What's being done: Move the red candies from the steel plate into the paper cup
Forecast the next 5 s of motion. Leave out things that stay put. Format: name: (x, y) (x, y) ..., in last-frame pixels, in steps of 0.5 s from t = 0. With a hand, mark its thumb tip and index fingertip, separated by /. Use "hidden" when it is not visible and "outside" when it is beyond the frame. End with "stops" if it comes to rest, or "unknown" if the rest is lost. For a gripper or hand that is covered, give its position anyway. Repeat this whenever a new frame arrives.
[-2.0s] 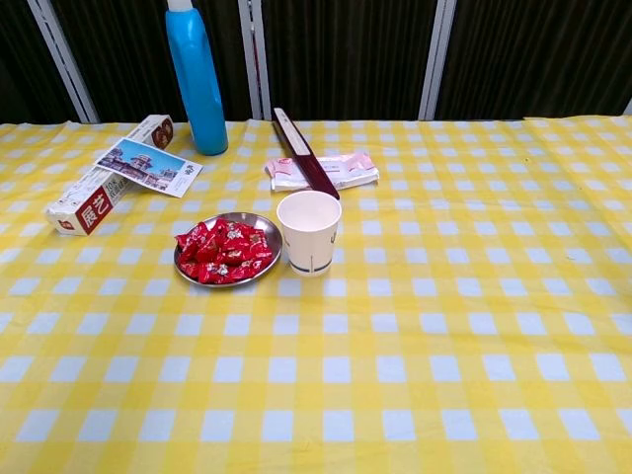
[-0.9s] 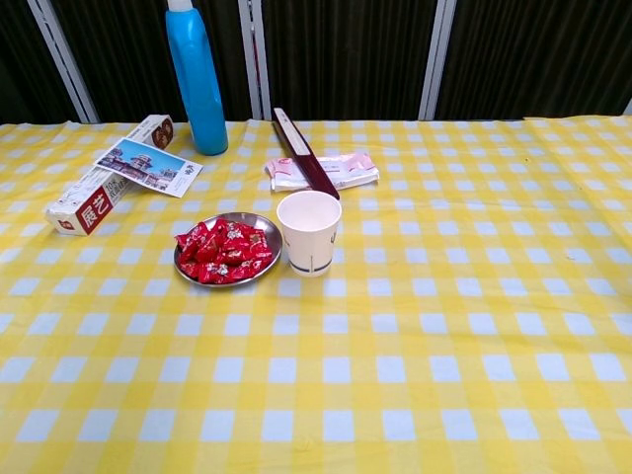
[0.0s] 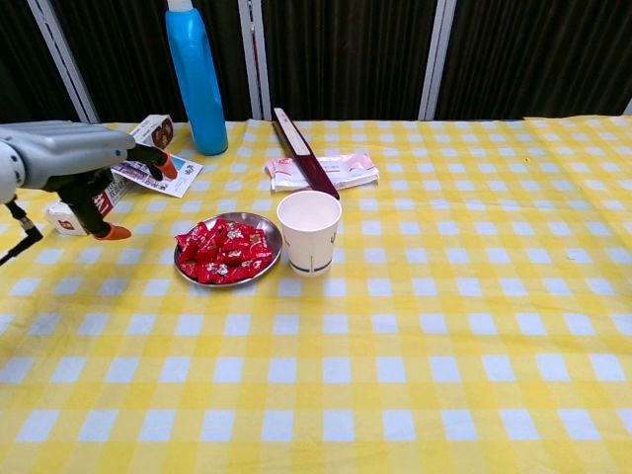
red wrapped candy: (192, 268) (192, 268) (192, 266) (182, 261) (179, 282) (151, 308) stops
red wrapped candy: (188, 252) (188, 252) (188, 252) (176, 255) (162, 276) stops
red wrapped candy: (235, 232) (235, 232) (237, 234) (227, 237) (223, 234) (235, 209) (232, 182) (276, 179) (305, 200) (309, 225) (310, 237)
red wrapped candy: (212, 241) (212, 241) (214, 242) (209, 241) (206, 239) (208, 207) (202, 179) (247, 177) (278, 190) (281, 195) (284, 200)
red wrapped candy: (237, 244) (237, 244) (240, 243) (244, 240) (245, 236) (243, 226) stops
red wrapped candy: (232, 257) (232, 257) (237, 255) (238, 255) (244, 250) (235, 251) stops
red wrapped candy: (213, 273) (213, 273) (219, 271) (222, 267) (227, 263) (221, 270) stops
robot hand: (129, 234)/(175, 177) (179, 264)/(223, 199) (197, 273)/(238, 221) (204, 269)/(235, 232) (212, 259)/(228, 230) (219, 217)/(225, 203) (214, 189)/(218, 176) (259, 185)/(262, 171) (293, 198)/(296, 185) (307, 206)/(309, 197) (315, 205)/(318, 197)

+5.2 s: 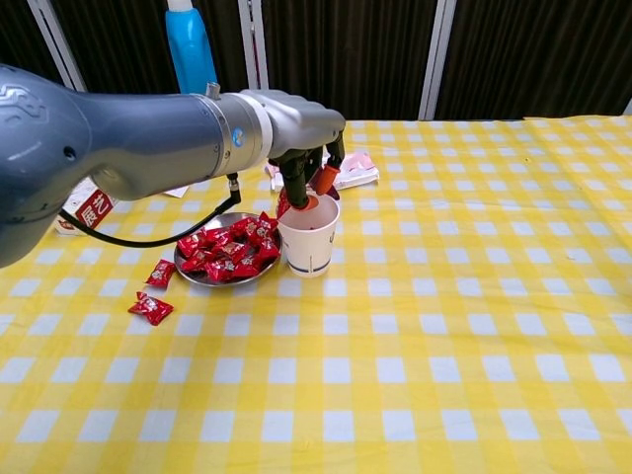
red wrapped candy: (243, 228) (243, 228) (243, 228) (243, 228) (243, 228) (241, 230) (237, 237) (230, 251) (227, 237) (238, 190) (272, 157)
red wrapped candy: (235, 251) (235, 251) (235, 251) (235, 251) (235, 251) (236, 250) (236, 252) (233, 264) (234, 252) (243, 206) (276, 175)
red wrapped candy: (221, 270) (221, 270) (221, 270) (221, 270) (221, 270) (226, 269) (229, 267) (213, 260) (209, 245) (216, 200) (249, 169)
red wrapped candy: (266, 251) (266, 251) (266, 251) (266, 251) (266, 251) (269, 251) (276, 255) (280, 270) (280, 273) stops
robot hand: (317, 202)/(320, 194) (329, 193)/(336, 181) (312, 192)/(332, 159) (230, 224)/(262, 179) (199, 261)/(235, 210) (214, 274)/(249, 223) (223, 273)/(248, 233) (219, 261)/(226, 245) (217, 245)/(224, 230) (226, 198)/(234, 184) (259, 167)/(268, 151)

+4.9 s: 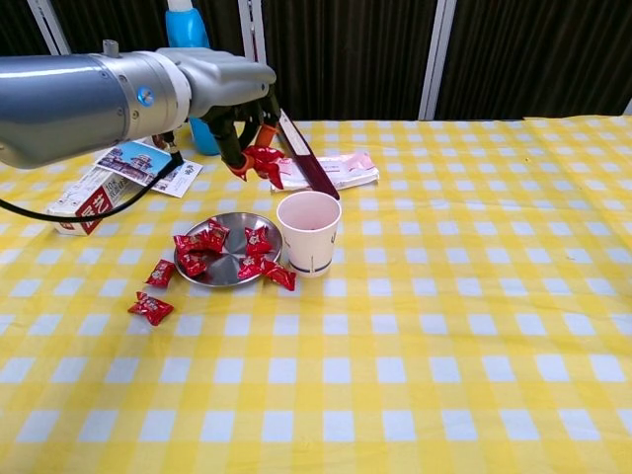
red wrapped candy: (264, 154) (303, 169) (312, 187) (324, 197) (321, 205) (317, 221) stops
red wrapped candy: (269, 172) (307, 190) (315, 207) (323, 215) (321, 219) (320, 228) (319, 227) (322, 226) (322, 229) stops
red wrapped candy: (241, 167) (279, 179) (288, 195) (295, 203) (293, 206) (289, 208) (283, 206) (289, 206) (294, 217) (306, 230) (306, 230)
robot hand: (251, 164)/(260, 148) (290, 178)/(301, 161) (299, 194)/(309, 179) (310, 203)/(319, 189) (308, 206)/(319, 193) (308, 208)/(322, 191) (303, 206)/(323, 182) (307, 204)/(333, 176) (309, 204)/(335, 173) (304, 196)/(329, 161) (258, 192)/(285, 156)

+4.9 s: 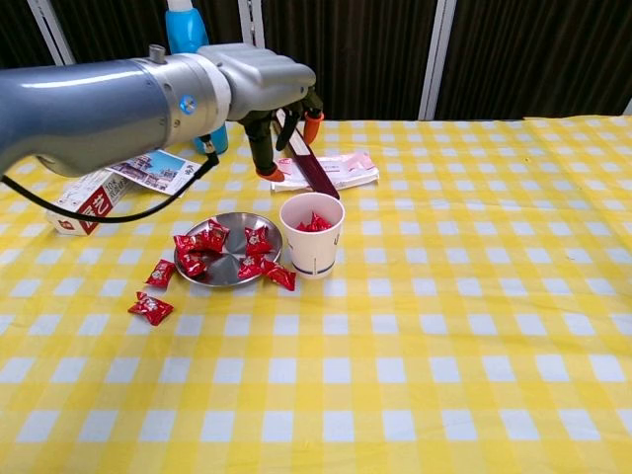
red wrapped candy: (151, 308) (151, 308) (151, 308) (151, 308) (159, 296) (213, 241) (286, 197) (305, 212) (312, 218) stops
robot hand: (283, 179)/(308, 143) (155, 246)/(191, 208) (109, 308)/(143, 276) (132, 319)/(158, 295) (153, 304)/(166, 291) (210, 250)/(221, 235) (278, 201)/(288, 182) (287, 204)/(300, 175) (215, 216)/(229, 183) (130, 255)/(140, 220) (133, 278)/(141, 246)

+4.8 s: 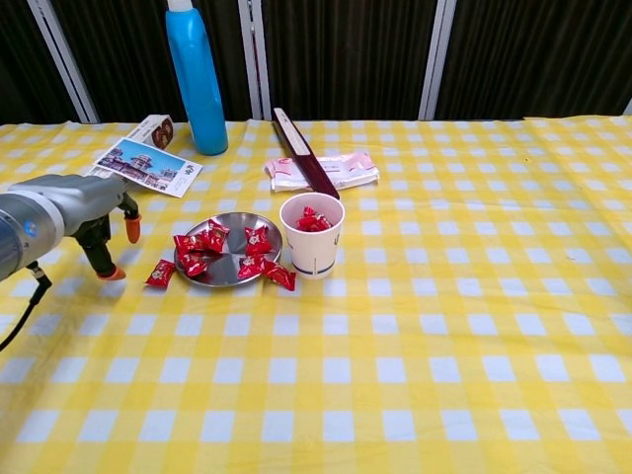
red wrapped candy: (161, 274) (164, 272) (167, 270) (161, 257) (181, 198) (295, 192) (297, 215) (298, 219) stops
robot hand: (125, 276)/(133, 243) (145, 283)/(154, 250) (159, 278)/(165, 256) (156, 260)/(160, 247) (173, 199)/(178, 187) (289, 195)/(291, 181) (288, 207)/(297, 175) (231, 228)/(246, 193) (191, 246)/(212, 211) (217, 256)/(241, 225) (233, 269)/(256, 243)

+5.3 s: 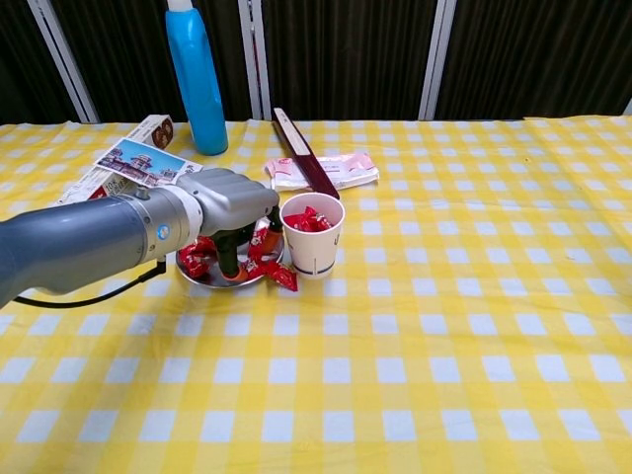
red wrapped candy: (255, 267) (242, 258) (281, 214) (306, 203) (304, 207) stops
robot hand: (247, 276)/(267, 251) (238, 265)/(249, 249) (278, 222)/(288, 205) (303, 211)/(313, 193) (280, 205)/(294, 181) (243, 188)/(261, 153) (47, 197)/(79, 116) outside (0, 222)/(35, 151) (145, 270)/(174, 229) (233, 290)/(256, 257)

